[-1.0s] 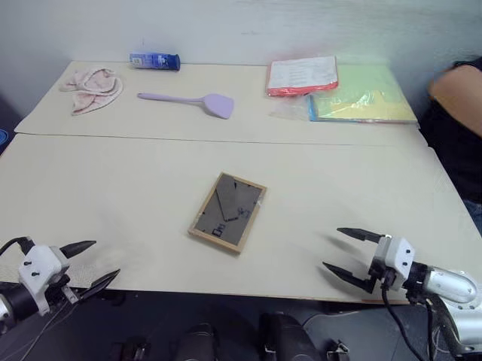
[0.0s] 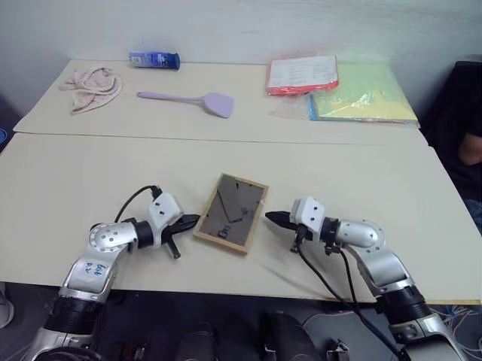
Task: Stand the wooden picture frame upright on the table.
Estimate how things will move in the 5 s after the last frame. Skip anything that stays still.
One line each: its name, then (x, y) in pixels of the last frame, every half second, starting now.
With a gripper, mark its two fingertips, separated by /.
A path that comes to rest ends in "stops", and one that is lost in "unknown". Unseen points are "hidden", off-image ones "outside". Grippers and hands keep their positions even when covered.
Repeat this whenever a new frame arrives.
wooden picture frame: (231, 213) (235, 214) (236, 214) (237, 211) (233, 197) (241, 189) (240, 192) (231, 202) (234, 198) (243, 181) (254, 170)
left gripper: (200, 216)/(200, 218) (206, 225)/(208, 226) (209, 232)/(214, 229) (227, 231)/(230, 227) (226, 219)/(228, 215) (234, 216)/(236, 213) (231, 216)/(233, 213) (221, 221)/(222, 217) (223, 215)/(226, 210) (192, 204)/(203, 207) (164, 192)/(178, 221)
right gripper: (265, 214)/(265, 216) (268, 217)/(268, 219) (273, 226)/(273, 227) (267, 225)/(267, 227) (275, 203)/(270, 218) (251, 178)/(241, 206) (256, 177)/(247, 213) (282, 164)/(276, 201) (254, 183)/(253, 204) (259, 181)/(256, 194) (264, 188)/(257, 198)

